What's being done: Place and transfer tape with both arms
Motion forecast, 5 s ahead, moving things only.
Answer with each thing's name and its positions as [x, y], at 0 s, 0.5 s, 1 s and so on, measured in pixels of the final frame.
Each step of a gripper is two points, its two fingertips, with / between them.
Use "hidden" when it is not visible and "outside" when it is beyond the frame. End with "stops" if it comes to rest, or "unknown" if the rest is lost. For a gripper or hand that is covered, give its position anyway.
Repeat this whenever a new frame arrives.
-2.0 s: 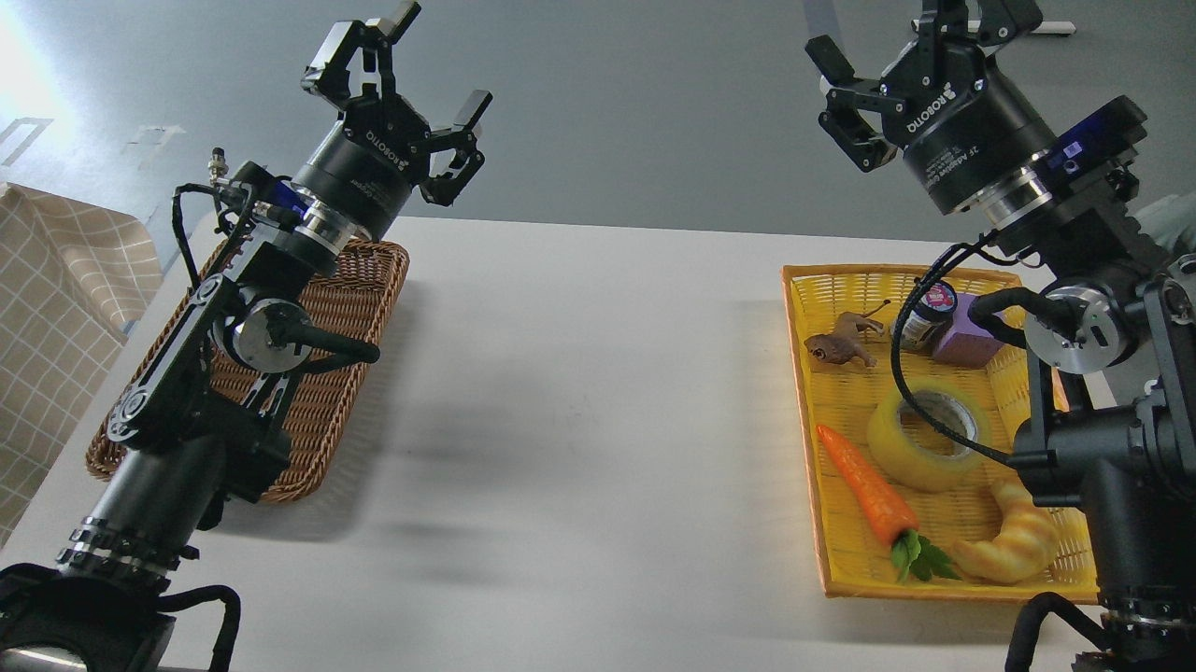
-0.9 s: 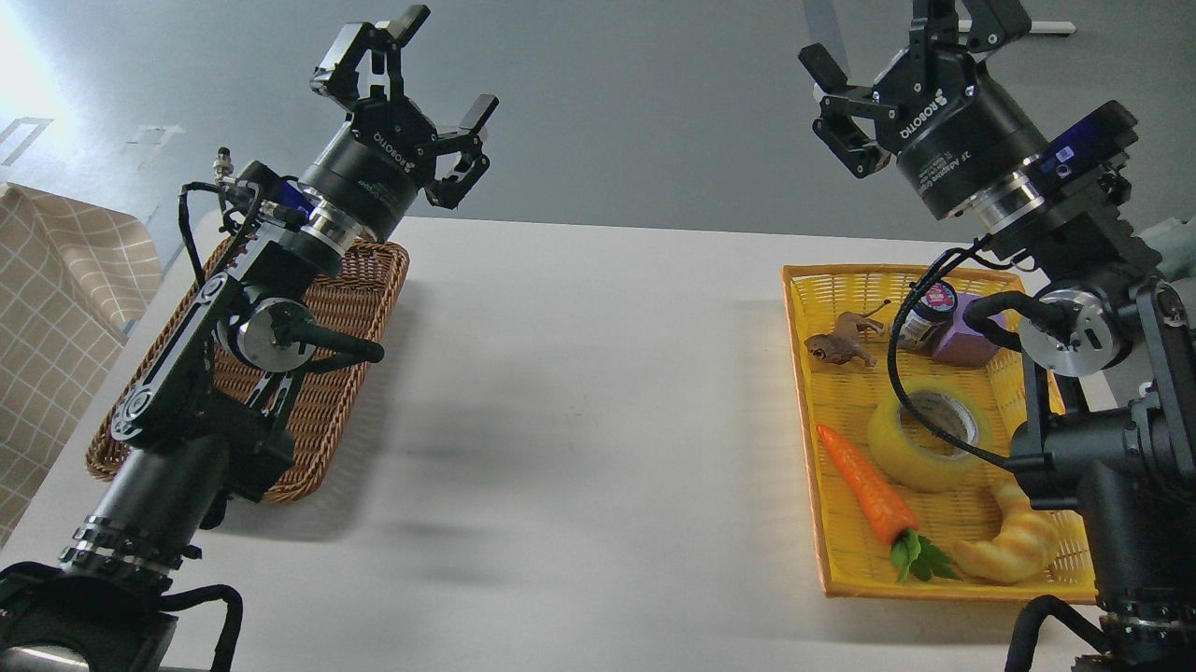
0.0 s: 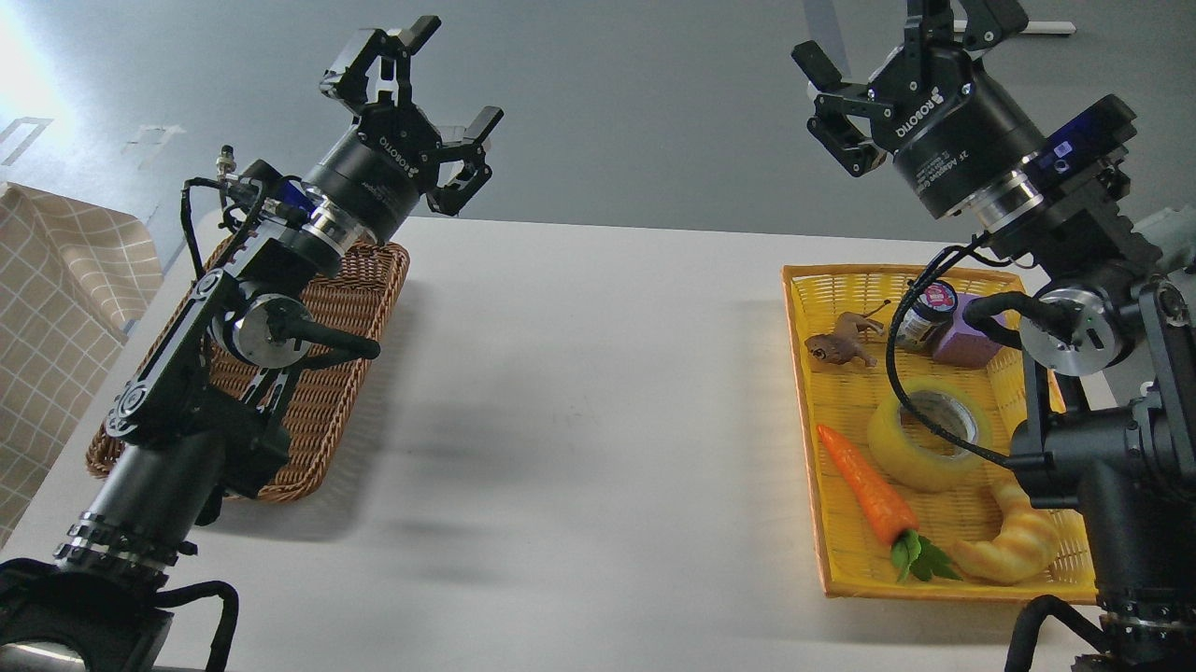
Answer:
robot's left gripper: [431, 20]/[491, 103] [434, 18]/[495, 101] outside/[478, 83] outside/[473, 57] outside/[449, 41] outside/[457, 37] outside/[454, 36] outside/[464, 42] outside/[470, 43] outside/[472, 48] outside/[470, 52]
robot's right gripper: outside/[804, 37] outside/[804, 30] outside/[806, 38] outside/[819, 17] outside outside outside outside/[951, 44] [944, 27]/[959, 92] [962, 68]/[1002, 117] [932, 144]/[1006, 155]

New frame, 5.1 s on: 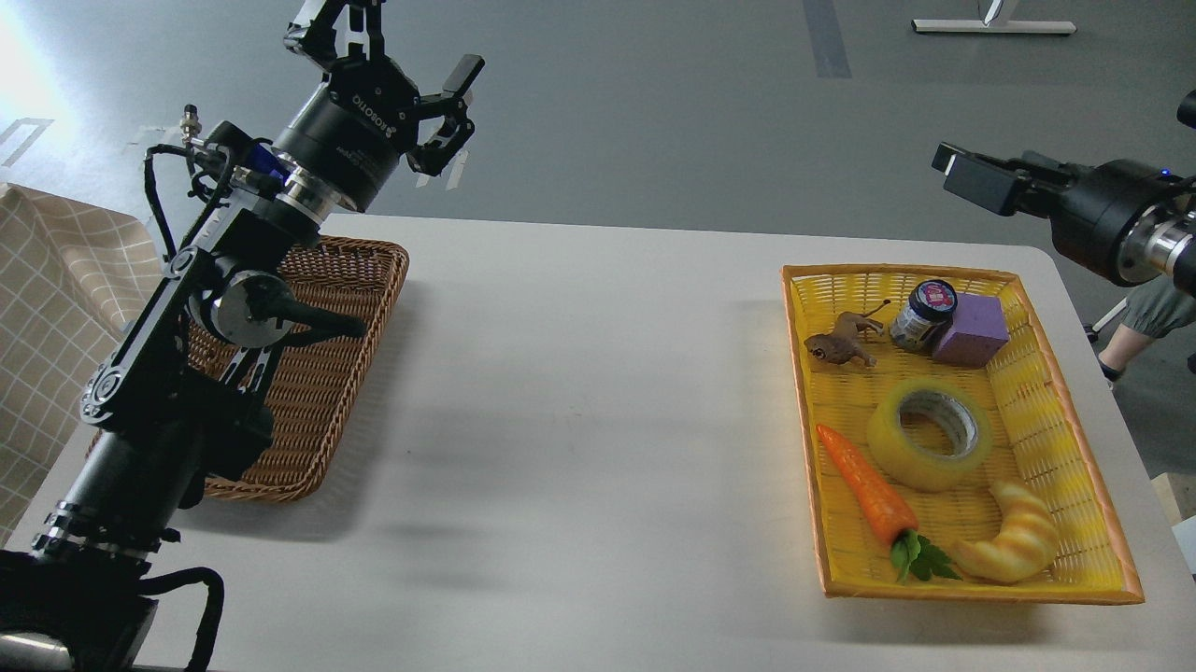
robot's right gripper: [937, 156]/[1013, 164] [968, 247]/[1047, 250] [987, 343]/[1067, 353] [973, 366]/[1051, 373] [952, 387]/[1029, 390] [937, 394]/[1012, 398] [927, 408]/[1001, 408] [929, 415]/[996, 416] [932, 417]/[973, 419] [939, 415]/[972, 416] [948, 421]/[969, 422]

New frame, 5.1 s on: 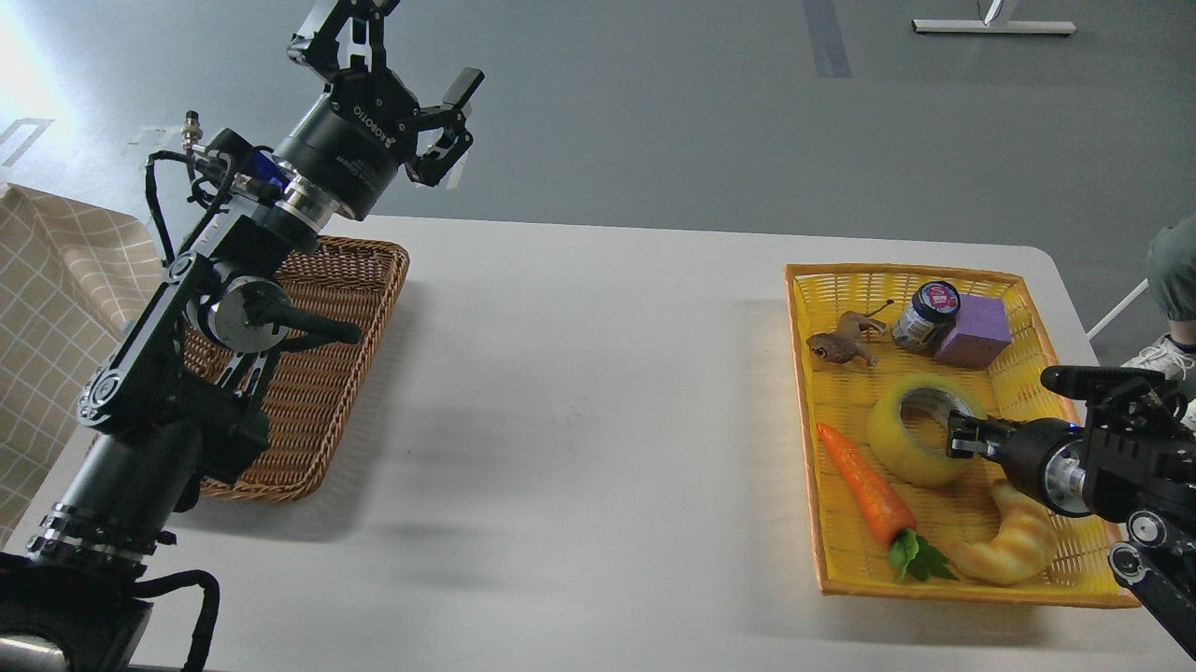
yellow tape roll: [927, 429] [932, 351] [880, 229] [722, 220] [630, 301] [650, 348] [635, 356] [620, 364] [604, 379] [587, 397] [576, 405]
robot's left gripper: outside/[470, 66] outside/[470, 69] outside/[471, 68] outside/[469, 66] outside/[460, 58] outside/[448, 49] outside/[445, 51] outside/[443, 52] outside/[440, 53] outside/[429, 51] outside/[425, 61]
robot's right gripper: [948, 423]/[968, 424] [964, 372]/[984, 375] [943, 179]/[964, 181] [727, 202]/[746, 200] [614, 306]/[632, 301] [670, 334]/[687, 330] [659, 322]/[677, 318] [639, 349]/[655, 345] [628, 361]/[644, 357] [596, 377]/[642, 368] [540, 338]/[606, 336]

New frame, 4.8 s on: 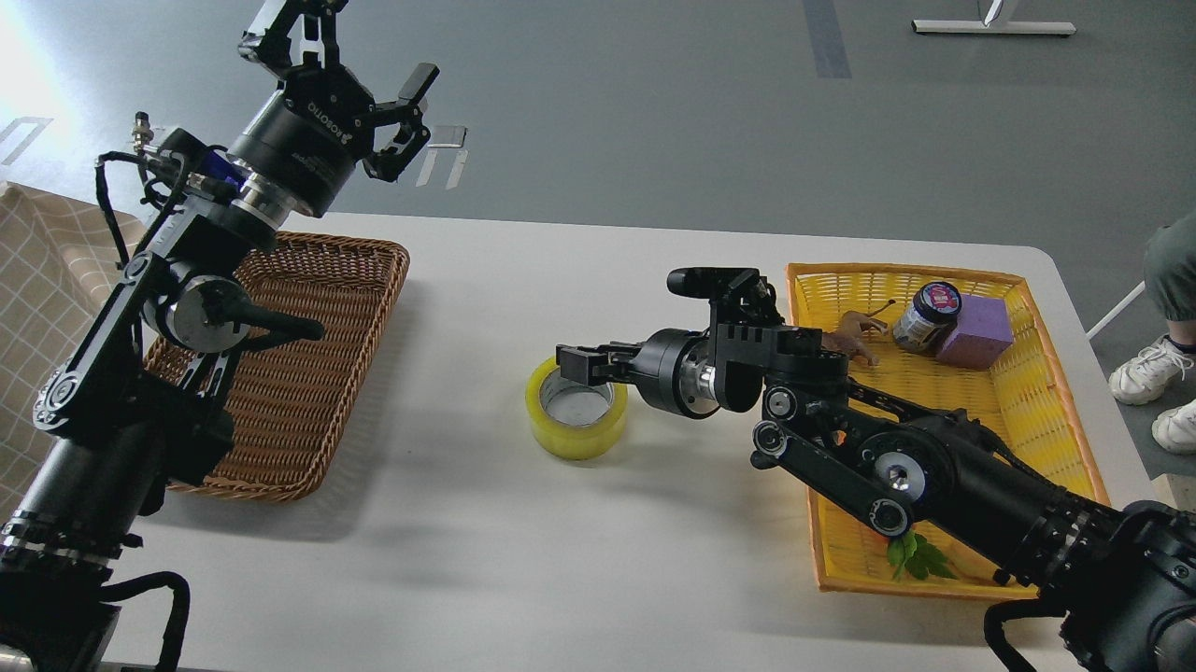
robot's left gripper: outside/[425, 61] outside/[430, 68] outside/[430, 71] outside/[440, 83] [399, 2]/[460, 86] outside/[455, 70] [418, 0]/[465, 80] [540, 73]/[515, 114] [636, 217]/[573, 206] [561, 290]/[497, 273] [557, 331]/[492, 311]
robot's right gripper: [552, 355]/[615, 352] [510, 283]/[578, 287] [668, 157]/[711, 197] outside/[884, 54] outside outside outside outside outside outside outside

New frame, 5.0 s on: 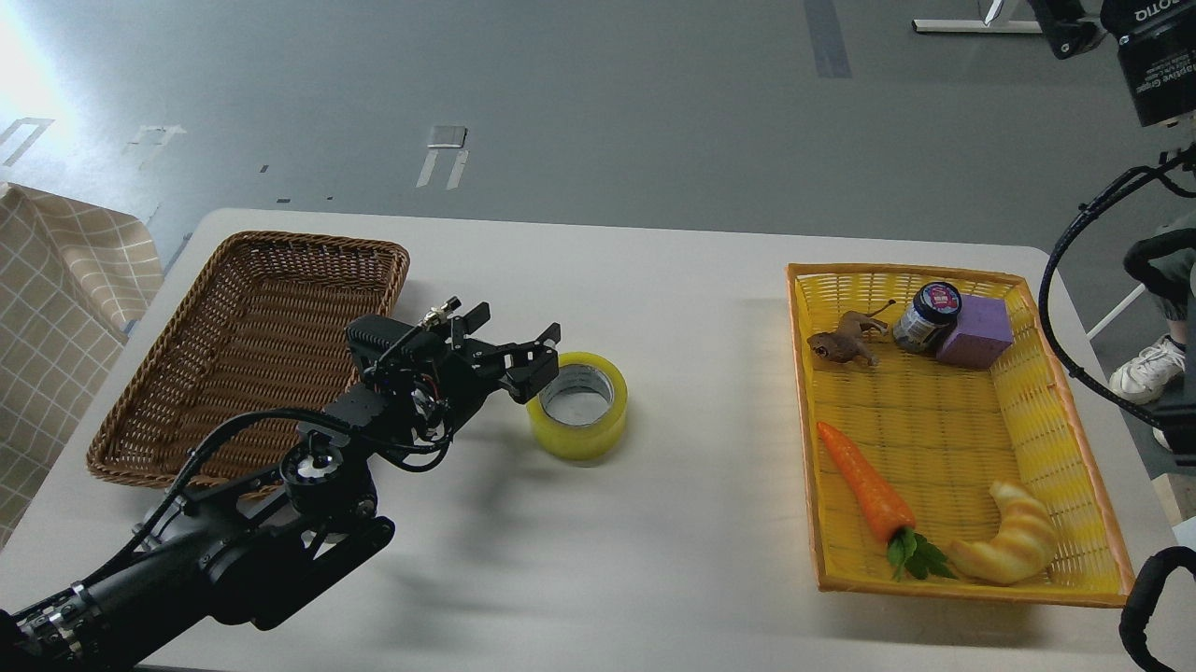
yellow tape roll: [576, 405] [576, 405] [576, 405] [576, 405] [576, 405] [576, 405] [570, 407] [564, 405] [556, 359] [535, 296] [363, 231]
robot's left gripper: [556, 329]/[491, 310] [562, 334]/[496, 315] [564, 353]/[497, 332] [561, 363]/[495, 342] [560, 376]/[494, 355] [561, 387]/[507, 370] [555, 389]/[514, 376] [552, 378]/[538, 373] [561, 361]/[556, 360] [515, 271]/[510, 269] [347, 196]/[343, 193]

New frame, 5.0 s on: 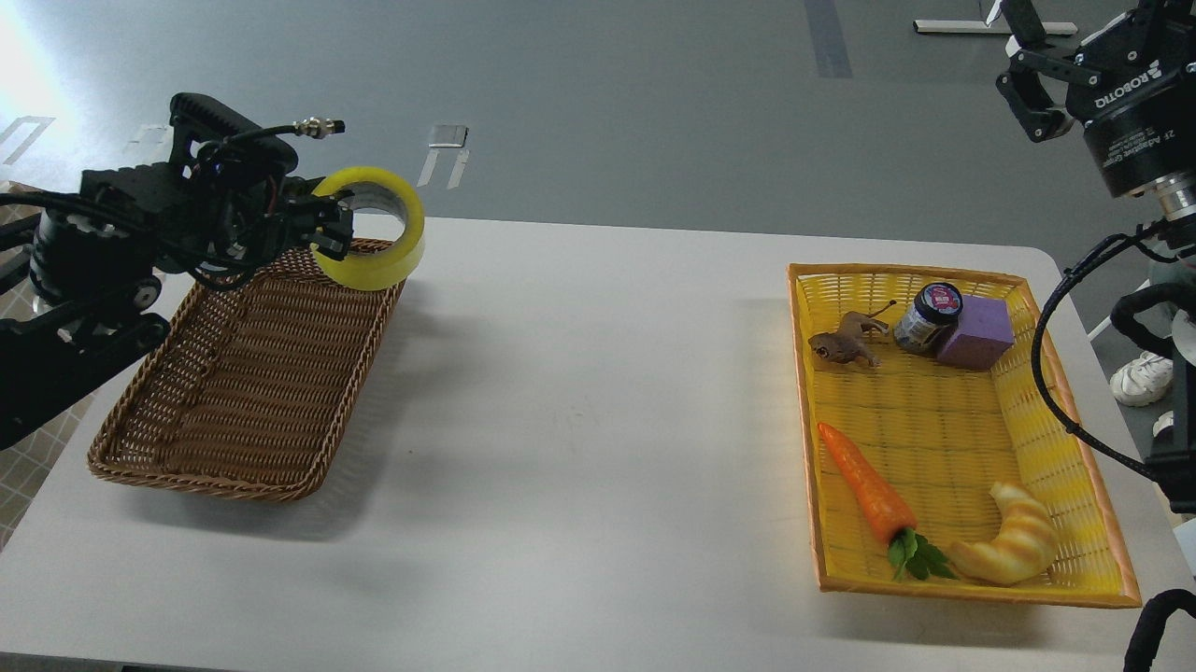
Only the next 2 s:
yellow tape roll: [366, 228] [281, 304] [270, 328] [271, 348] [269, 353]
robot's left gripper: [356, 194]/[352, 191] [251, 277]/[246, 275] [222, 309]/[205, 303] [256, 330]/[198, 312] [263, 190]/[203, 197]
robot's right gripper: outside outside/[1015, 2] outside/[1005, 13] outside/[1001, 22] outside/[1002, 34]

